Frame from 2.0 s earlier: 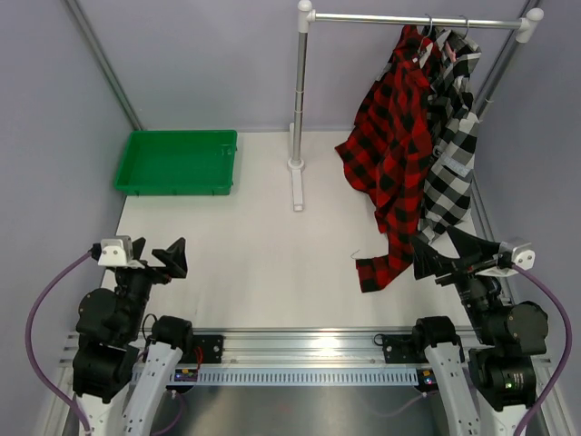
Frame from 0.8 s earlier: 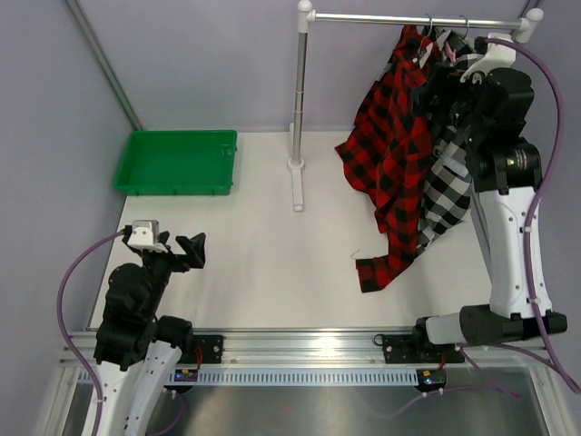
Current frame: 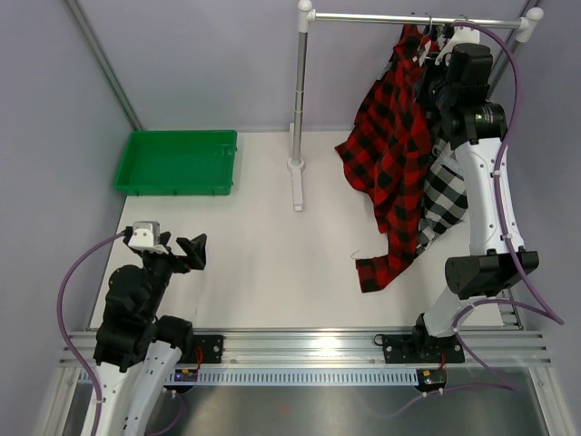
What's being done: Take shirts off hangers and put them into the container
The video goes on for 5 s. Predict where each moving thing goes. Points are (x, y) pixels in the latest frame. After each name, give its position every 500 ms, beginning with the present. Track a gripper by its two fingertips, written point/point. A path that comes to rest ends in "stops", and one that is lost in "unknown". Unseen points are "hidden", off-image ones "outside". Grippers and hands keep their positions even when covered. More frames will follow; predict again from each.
red plaid shirt: (391, 150) (392, 148) (391, 143) (384, 175) (367, 201) (347, 216) (330, 229) (328, 229) stops
grey hanger: (420, 61) (420, 60) (421, 55) (391, 119) (355, 164) (321, 190) (292, 212) (290, 213) stops
robot's left gripper: (171, 232)/(204, 234) (171, 232)/(205, 234) (170, 232)/(204, 234) (173, 232)/(207, 234) (188, 208)/(220, 213) (237, 185)/(264, 198) (276, 191)/(303, 203) (279, 186)/(296, 192) (287, 191)/(297, 195) (290, 194)/(298, 197) (291, 200)/(291, 201)
robot's right gripper: (417, 85)/(422, 86) (423, 86)/(423, 86) (428, 91)/(428, 91) (408, 160)/(408, 160) (376, 197)/(376, 197) (327, 231)/(327, 231) (318, 232)/(318, 232) stops

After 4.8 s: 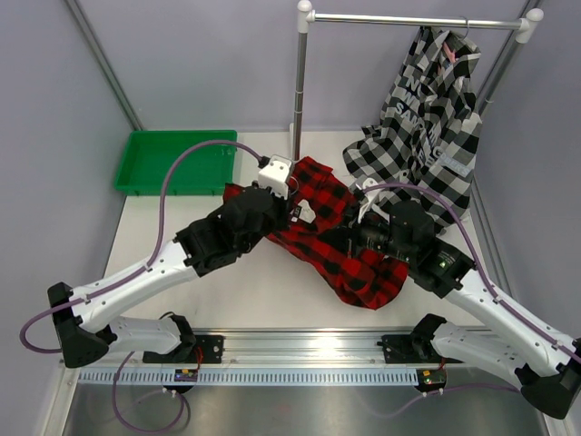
red plaid shirt: (325, 228) (325, 230) (323, 240) (323, 241) (323, 241) (322, 241) (321, 240) (321, 238) (319, 236) (318, 233) (313, 234)
grey hanger: (288, 214) (282, 215) (275, 222) (273, 224) (272, 224) (270, 224) (269, 222) (269, 220) (270, 211) (272, 200) (267, 198)
robot's left gripper: (292, 199)/(293, 199) (283, 196)/(284, 197) (283, 206)/(284, 206) (280, 210)/(281, 210) (278, 207)/(278, 208) (274, 207)/(274, 207) (270, 205)/(270, 205) (268, 203)/(269, 204) (263, 182)/(264, 182) (265, 164)/(265, 164) (267, 164)/(267, 164)
robot's right gripper: (320, 234)/(320, 234) (319, 242)/(330, 229) (310, 234)/(322, 219) (291, 246)/(298, 230) (285, 251)/(290, 237) (281, 254)/(287, 239) (280, 251)/(286, 240) (286, 241)/(286, 241) (306, 241)/(306, 241) (319, 241)/(319, 241) (318, 250)/(318, 250)

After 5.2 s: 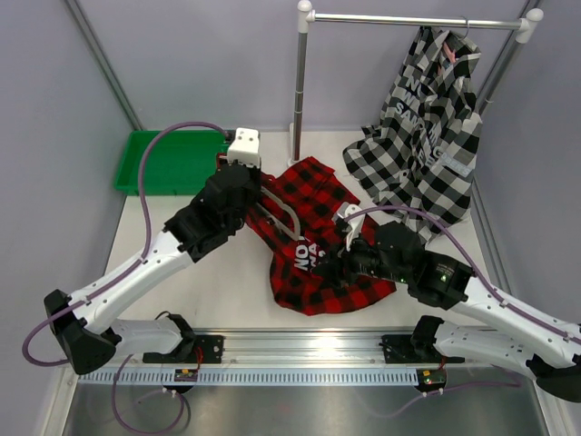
grey hanger: (261, 200) (250, 210) (250, 210) (250, 210) (251, 209) (251, 211) (256, 211) (261, 212) (264, 214) (270, 219) (285, 231)
robot's left gripper: (253, 164)/(254, 164) (247, 175)/(248, 175) (245, 175)/(246, 175) (245, 175)/(245, 175) (239, 176)/(239, 176) (227, 175)/(262, 181) (215, 185)/(252, 193) (226, 216)/(258, 223) (240, 211)/(254, 213) (245, 205)/(246, 205) (242, 199)/(243, 199)
robot's right gripper: (313, 269)/(321, 259) (309, 254)/(328, 232) (269, 247)/(290, 228) (255, 239)/(273, 226) (270, 226)/(270, 226) (278, 232)/(278, 232) (285, 231)/(285, 231) (289, 231)/(289, 231) (292, 234)/(292, 234) (301, 238)/(301, 238) (319, 254)/(319, 254)

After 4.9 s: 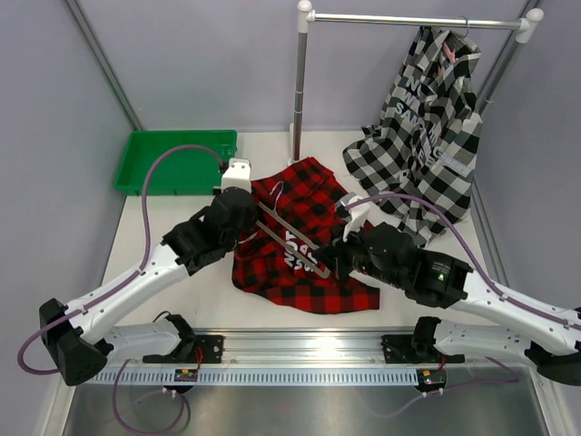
grey hanger: (281, 230) (308, 239) (324, 240) (335, 207) (351, 166) (368, 114) (382, 68) (391, 60) (389, 65) (384, 66) (378, 68)
robot's left gripper: (243, 200)/(243, 200) (239, 196)/(240, 196) (231, 194)/(232, 194) (233, 202)/(234, 202) (232, 232)/(244, 235) (216, 228)/(249, 235) (207, 227)/(240, 232) stops
robot's right gripper: (315, 251)/(315, 251) (348, 264)/(348, 264) (365, 267)/(365, 267) (366, 237)/(366, 237) (369, 194)/(369, 194) (382, 124)/(382, 124) (385, 96)/(385, 96) (391, 84)/(391, 84) (385, 92)/(385, 92) (385, 102)/(385, 102) (381, 104)/(381, 104)

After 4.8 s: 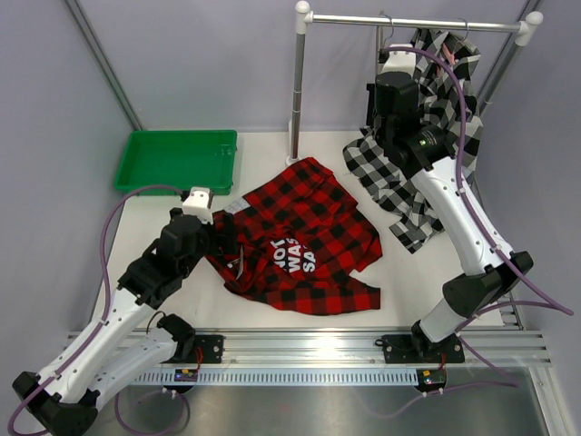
red plaid shirt: (299, 241) (299, 241) (299, 241) (299, 241) (299, 241) (299, 241) (298, 240) (276, 222) (223, 195) (209, 190) (212, 192)
robot's left gripper: (203, 227)/(237, 231) (203, 227)/(236, 231) (204, 228)/(237, 231) (215, 232)/(247, 235) (242, 245)/(271, 246) (257, 248)/(281, 249) (265, 246)/(265, 246) (239, 194)/(240, 194) (184, 127)/(185, 127) (165, 116)/(166, 116) (176, 151)/(177, 151)
robot's right gripper: (382, 103)/(382, 103) (371, 119)/(388, 116) (376, 136)/(416, 130) (390, 195)/(427, 185) (374, 234)/(404, 221) (372, 242)/(400, 226) (372, 242)/(400, 226) (372, 242)/(400, 227) (373, 243)/(401, 228) (371, 245)/(399, 229) (368, 244)/(395, 229)

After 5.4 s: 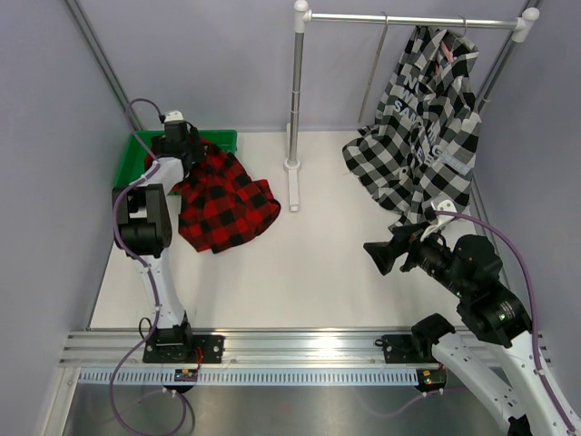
red plaid shirt: (212, 192) (212, 191) (212, 191) (212, 191) (212, 191) (209, 185) (205, 177) (201, 169) stops
robot's left gripper: (169, 160)/(194, 154) (155, 134)/(184, 120) (191, 213)/(220, 203) (197, 242)/(224, 230) (201, 244)/(222, 235) (212, 237)/(213, 236) (204, 200)/(205, 199) (172, 149)/(172, 149) (161, 148)/(161, 147) (155, 165)/(160, 162) (139, 152)/(164, 138)

